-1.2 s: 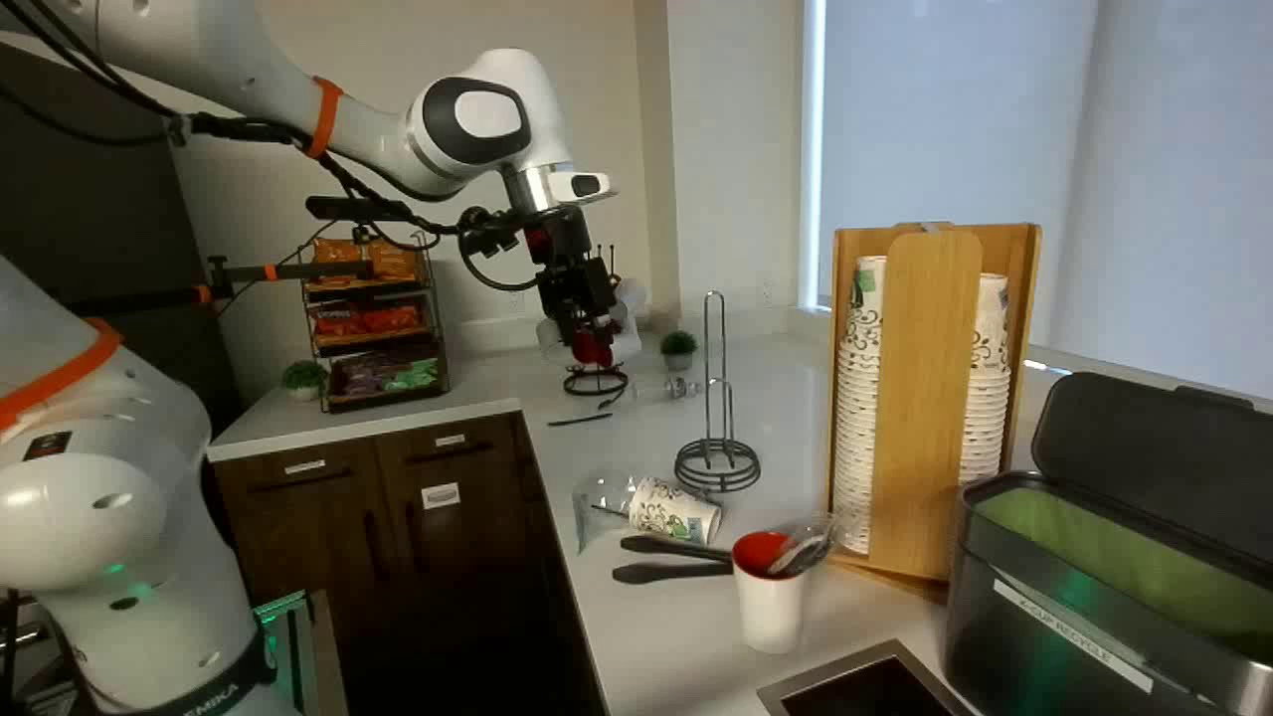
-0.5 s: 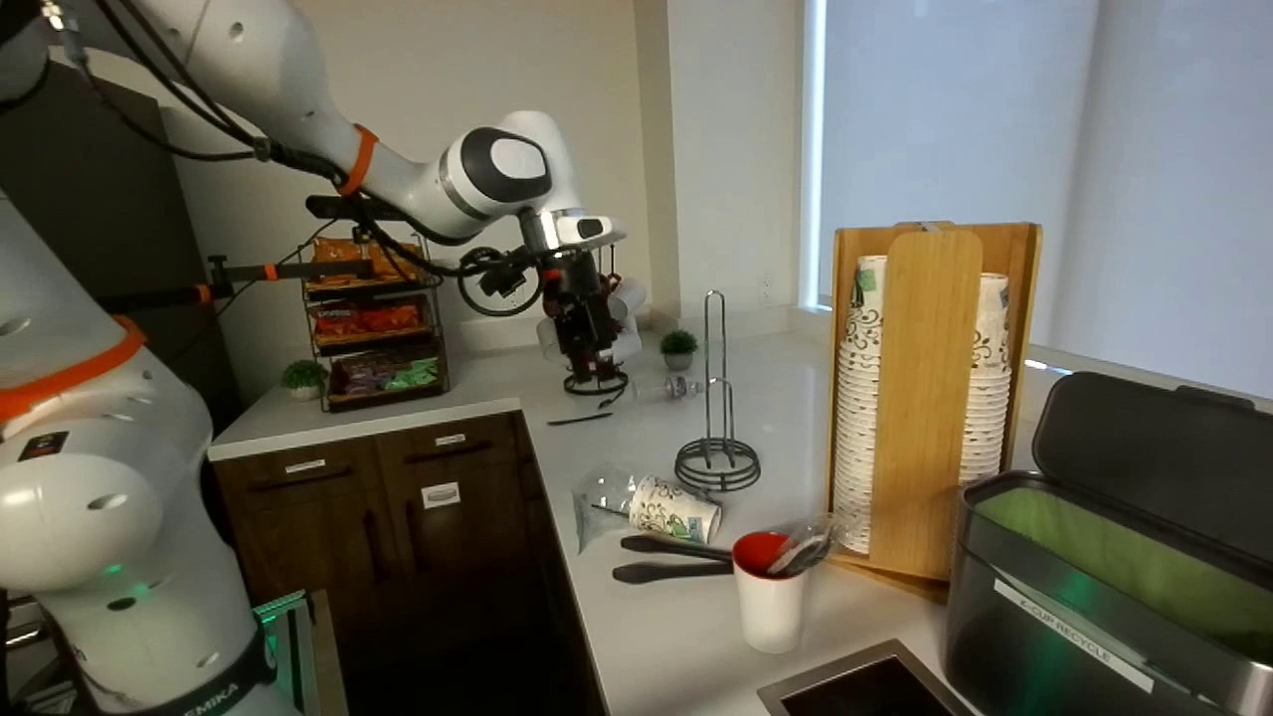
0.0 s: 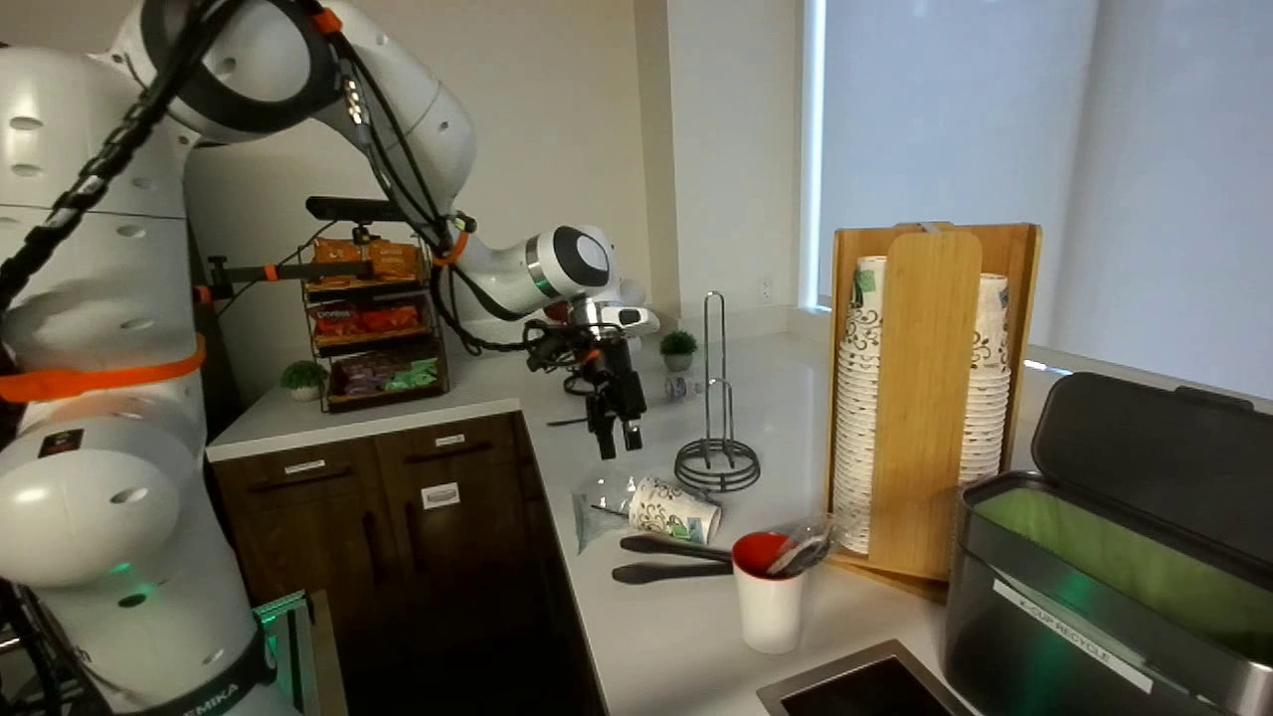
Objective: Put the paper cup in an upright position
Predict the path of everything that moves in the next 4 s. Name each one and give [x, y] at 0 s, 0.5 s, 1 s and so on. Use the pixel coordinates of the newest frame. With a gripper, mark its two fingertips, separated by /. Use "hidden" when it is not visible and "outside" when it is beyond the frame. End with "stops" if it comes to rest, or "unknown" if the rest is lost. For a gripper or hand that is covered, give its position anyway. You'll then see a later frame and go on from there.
patterned paper cup: [674, 513] [674, 513] [674, 513] [672, 507] [668, 497] [664, 487] [656, 484] stops
gripper: [636, 448]/[611, 457] [652, 455]/[624, 465] [656, 465]/[624, 481] [673, 471]/[648, 490] [669, 483]/[661, 489] [664, 464]/[662, 465] [662, 474]/[661, 474] [651, 480]/[647, 475] [649, 481]/[630, 457]

